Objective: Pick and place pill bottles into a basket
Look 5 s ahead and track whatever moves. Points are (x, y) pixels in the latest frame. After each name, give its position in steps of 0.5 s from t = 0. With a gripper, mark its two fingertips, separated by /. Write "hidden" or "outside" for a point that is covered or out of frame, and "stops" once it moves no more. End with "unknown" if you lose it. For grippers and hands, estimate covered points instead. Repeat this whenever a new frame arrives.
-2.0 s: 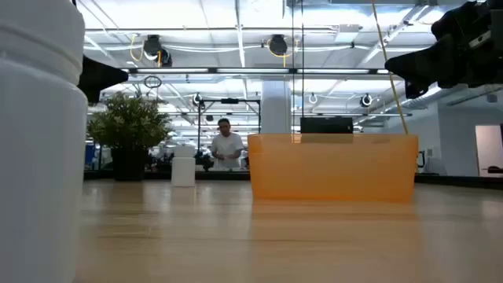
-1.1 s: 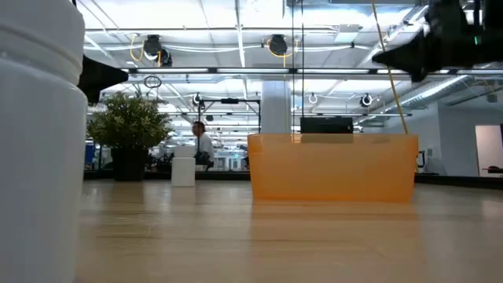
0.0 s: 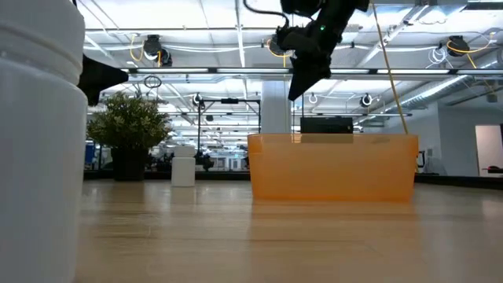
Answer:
white pill bottle: hidden hidden hidden hidden hidden hidden hidden hidden hidden (304, 82) (326, 103)
robot's right gripper: (292, 100)/(292, 100) (276, 97)/(282, 100) (286, 118)/(291, 121) (277, 128)/(282, 130) (272, 131)/(279, 133) (278, 151)/(284, 150) (276, 153)/(282, 153) (276, 153)/(280, 154) (273, 145)/(275, 146) (287, 75)/(290, 80) (327, 79)/(328, 84)

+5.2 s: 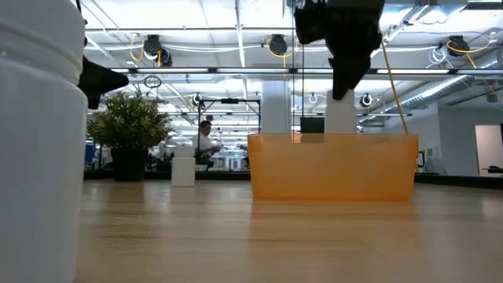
robot's left gripper: (129, 82)/(127, 80) (127, 83)/(125, 81) (127, 83)/(125, 80) (127, 82)/(125, 80) (127, 82)/(125, 80) (127, 82)/(125, 80) (132, 83)/(130, 80) (159, 73)/(155, 60) (191, 90)/(185, 81) (189, 126)/(180, 125) (189, 148)/(178, 147)
robot's right gripper: (338, 99)/(339, 104) (335, 141)/(336, 144) (329, 145)/(330, 149) (325, 148)/(326, 152) (310, 135)/(318, 149) (275, 32)/(280, 55) (318, 1)/(316, 25) (324, 17)/(323, 36) (325, 10)/(323, 29) stops

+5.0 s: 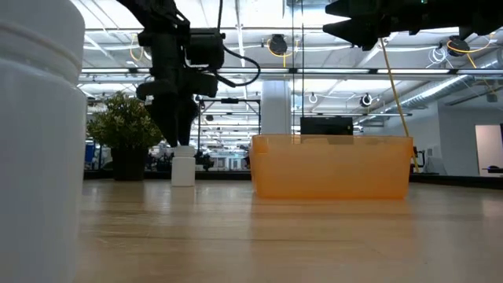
white pill bottle: (183, 167) (183, 167) (183, 167) (184, 166) (182, 159) (203, 117) (245, 82) (259, 112) hidden hidden hidden
robot's left gripper: (189, 148)/(178, 147) (194, 151)/(183, 149) (194, 156)/(182, 154) (195, 156)/(184, 155) (190, 155)/(183, 155) (211, 104)/(203, 102) (251, 69)/(243, 64) (268, 104)/(258, 100) (271, 129)/(261, 126) (269, 147)/(259, 146) (270, 149)/(260, 149)

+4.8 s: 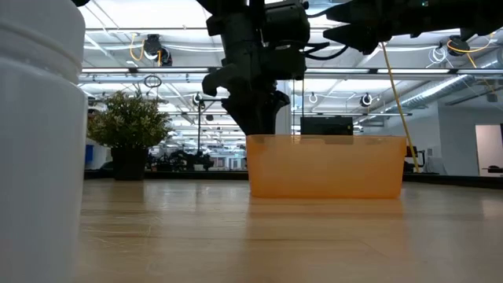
robot's left gripper: (270, 150)/(260, 149) (274, 148)/(264, 147) (276, 140)/(264, 140) (271, 5)/outside (213, 9)/outside (192, 34)/(186, 15) (191, 42)/(185, 24) stops
robot's right gripper: (325, 16)/(323, 33) (325, 15)/(323, 33) (325, 13)/(323, 31) outside/(330, 17) outside (400, 7)/(387, 43) outside outside outside outside outside

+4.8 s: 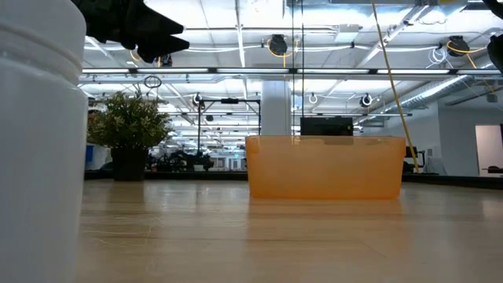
white pill bottle: hidden hidden hidden (407, 82) (384, 97) (361, 113) (355, 130) (360, 147) hidden hidden hidden
orange plastic basket: (325, 167) (325, 167) (325, 167) (325, 167) (325, 167) (325, 167) (327, 167) (329, 167) (335, 167) (339, 167) (342, 167)
robot's right gripper: outside outside outside (410, 59)/(406, 73) (375, 61)/(374, 69) (369, 97)/(366, 103) (366, 119)/(363, 123) (362, 128)/(358, 131) (381, 147)/(377, 149) (386, 155)/(381, 157) (388, 152)/(381, 156)

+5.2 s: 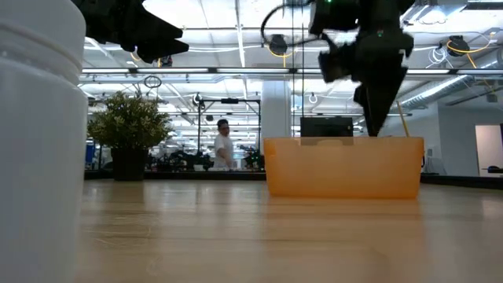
robot's left gripper: (191, 45)/(184, 32) (190, 47)/(183, 34) (191, 39)/(183, 16) outside outside outside outside outside outside outside outside
robot's right gripper: (380, 129)/(376, 136) outside/(350, 15) (393, 26)/(386, 40) (389, 42)/(386, 53) (389, 32)/(387, 44) (388, 41)/(384, 52) (391, 36)/(385, 49) stops

